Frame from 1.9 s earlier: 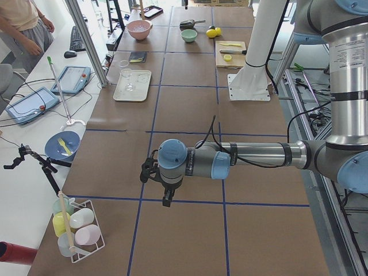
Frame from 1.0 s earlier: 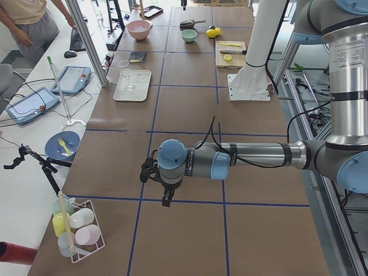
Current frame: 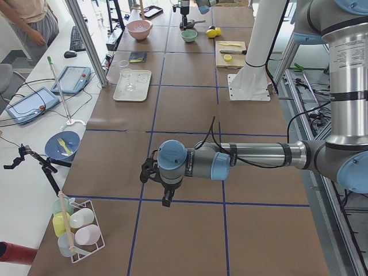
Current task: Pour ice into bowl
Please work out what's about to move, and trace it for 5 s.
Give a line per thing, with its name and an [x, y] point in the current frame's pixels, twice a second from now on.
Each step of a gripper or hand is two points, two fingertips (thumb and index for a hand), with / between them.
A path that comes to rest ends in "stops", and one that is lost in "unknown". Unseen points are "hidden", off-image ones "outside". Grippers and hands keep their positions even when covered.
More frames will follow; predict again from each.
green bowl: [189, 36] [185, 38] [182, 41] [179, 46] [179, 67] [179, 88] [179, 103] stops
human hand on the left: [44, 41]/[42, 45] [38, 49]/[36, 53] [32, 56]/[30, 61] [27, 64]/[24, 69] [26, 70]/[24, 75] [24, 77]/[25, 82] [24, 81]/[24, 86] [25, 79]/[24, 83] [26, 76]/[23, 81] [27, 75]/[24, 81] [28, 77]/[27, 81]
human hand on the right: outside outside outside [31, 44]/[34, 49] [32, 51]/[35, 55] [33, 58]/[36, 61] [33, 63]/[36, 67] [31, 65]/[34, 69] [28, 68]/[31, 71] [29, 68]/[32, 71] outside
robot's left gripper: [168, 201]/[175, 181] [168, 201]/[174, 180] [168, 201]/[174, 180] [168, 201]/[175, 181] [168, 201]/[175, 181] [169, 201]/[175, 180] [169, 201]/[175, 180] [166, 199]/[173, 179] [162, 196]/[170, 176] [158, 193]/[167, 174] [134, 179]/[147, 163]
robot's right gripper: [186, 32]/[185, 28] [187, 33]/[187, 32] [186, 33]/[186, 33] [179, 44]/[179, 44] [179, 70]/[179, 70] [180, 92]/[180, 91] [182, 95]/[182, 94] [171, 83]/[173, 77] [167, 51]/[166, 45] [175, 22]/[172, 17] [188, 8]/[185, 3]

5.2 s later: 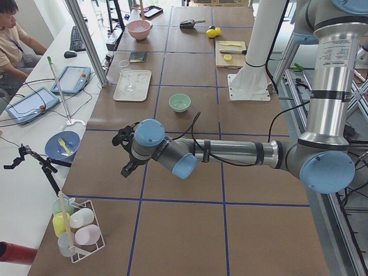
light blue cup: hidden hidden [177, 156] [177, 156] [177, 156] [177, 156] [175, 156] [174, 156] [173, 156] [172, 154] [172, 149]
robot's left gripper: [128, 173]/[143, 158] [142, 159]/[154, 146] [165, 153]/[172, 139] [175, 159]/[180, 145] [183, 162]/[186, 148] [182, 165]/[184, 151] [176, 164]/[177, 150] [173, 165]/[174, 151] stops

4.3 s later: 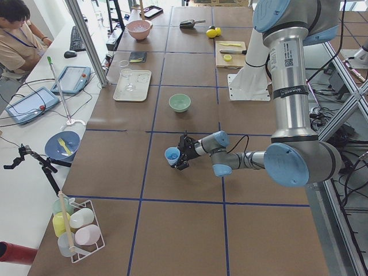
light blue cup: [173, 156] [172, 151] [172, 145] [172, 140] [172, 133] [172, 125] [173, 120] [173, 115] [174, 111] [174, 108] [174, 106]
human hand on the left: outside outside outside [62, 43]/[68, 45] [67, 47]/[72, 49] [71, 51]/[76, 53] stops
human hand on the right: [49, 43]/[52, 45] [51, 42]/[54, 45] [52, 41]/[56, 45] [54, 40]/[57, 44] [54, 41]/[57, 45] [54, 42]/[57, 46] [50, 39]/[54, 43] [45, 34]/[49, 39] outside outside outside
robot's left gripper: [171, 166]/[173, 152] [171, 165]/[172, 152] [170, 162]/[172, 152] [169, 147]/[172, 138] [169, 137]/[173, 128] [167, 133]/[172, 126] [163, 124]/[169, 121] [166, 117]/[171, 119] [169, 110]/[174, 115] [169, 105]/[173, 113] [169, 101]/[173, 110]

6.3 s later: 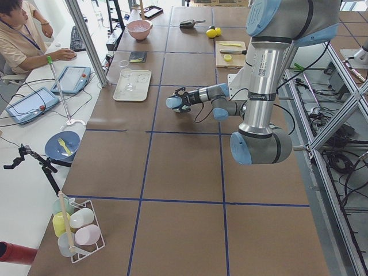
light blue cup: [174, 102] [174, 101] [178, 101] [181, 99] [184, 97] [181, 113] [174, 138] [174, 149] [174, 152] stops
human hand on the right: [44, 33]/[49, 38] [67, 30]/[72, 29] [41, 46]/[43, 51] [40, 46]/[42, 51] [40, 46]/[42, 51] [40, 46]/[42, 51] [41, 46]/[43, 51] [40, 46]/[42, 50] [42, 43]/[41, 47] [43, 41]/[40, 44] [43, 38]/[39, 39]
robot's left gripper: [169, 98]/[172, 108] [169, 95]/[172, 106] [173, 95]/[177, 103] [179, 94]/[186, 94] [180, 98]/[186, 91] [175, 119]/[181, 111] [169, 146]/[173, 136] [170, 157]/[172, 148] [170, 161]/[172, 151] [170, 161]/[172, 151] [171, 163]/[174, 149]

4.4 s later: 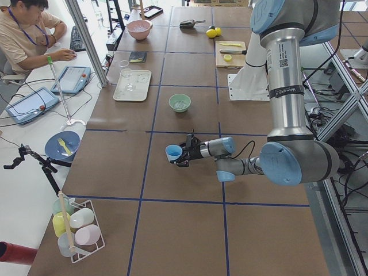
human hand on the left: [71, 51]/[77, 55] [71, 51]/[77, 55] [71, 51]/[77, 55] [71, 51]/[77, 55] [71, 52]/[77, 55] [58, 46]/[63, 47] [44, 40]/[48, 38] [31, 34]/[34, 30] [23, 23]/[26, 18] [21, 21]/[19, 16] [27, 19]/[27, 14]
human hand on the right: [43, 41]/[40, 44] [43, 38]/[39, 39] [43, 37]/[38, 37] [41, 42]/[39, 46] [39, 48]/[40, 54] [38, 49]/[39, 55] stops
robot's left gripper: [170, 161]/[172, 151] [171, 163]/[174, 149] [172, 159]/[175, 145] [165, 156]/[170, 143] [156, 161]/[165, 149] [141, 179]/[156, 169] [140, 202]/[153, 186] [162, 201]/[168, 181] [161, 200]/[167, 179] [160, 198]/[166, 177] [159, 195]/[166, 175]
robot's right gripper: [189, 8]/[187, 3] [189, 8]/[187, 3] [189, 8]/[187, 3] [188, 7]/[186, 3] [185, 8]/[182, 5] [181, 16]/[179, 14] [183, 30]/[181, 27] [189, 50]/[187, 46] [187, 76]/[187, 70] [180, 96]/[180, 89] [179, 100]/[179, 95]

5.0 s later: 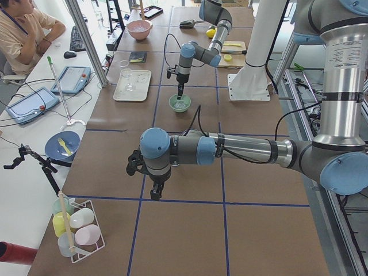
green bowl: [179, 103] [178, 94] [175, 74] [173, 55] [179, 47] [186, 39] stops
human hand on the left: [28, 19]/[28, 14] [28, 14]/[28, 8] [29, 12]/[29, 6] [32, 13]/[32, 7] [48, 27]/[51, 23] [65, 42]/[69, 39] [68, 46]/[74, 45] [70, 48]/[75, 49] [71, 51]/[77, 53] stops
robot's left gripper: [159, 196]/[166, 175] [161, 199]/[168, 178] [164, 203]/[169, 182] [164, 203]/[169, 181] [163, 202]/[169, 181] [163, 202]/[169, 181] [163, 202]/[169, 181] [163, 202]/[169, 181] [163, 201]/[169, 179] [161, 198]/[168, 177] [160, 197]/[167, 176]
robot's right gripper: [179, 100]/[179, 95] [179, 96]/[179, 95] [173, 78]/[173, 78] [172, 51]/[172, 50] [181, 35]/[181, 35] [185, 35]/[184, 35] [185, 36]/[184, 35] [183, 25]/[181, 23] [184, 10]/[183, 6] [188, 1]/outside [188, 0]/outside

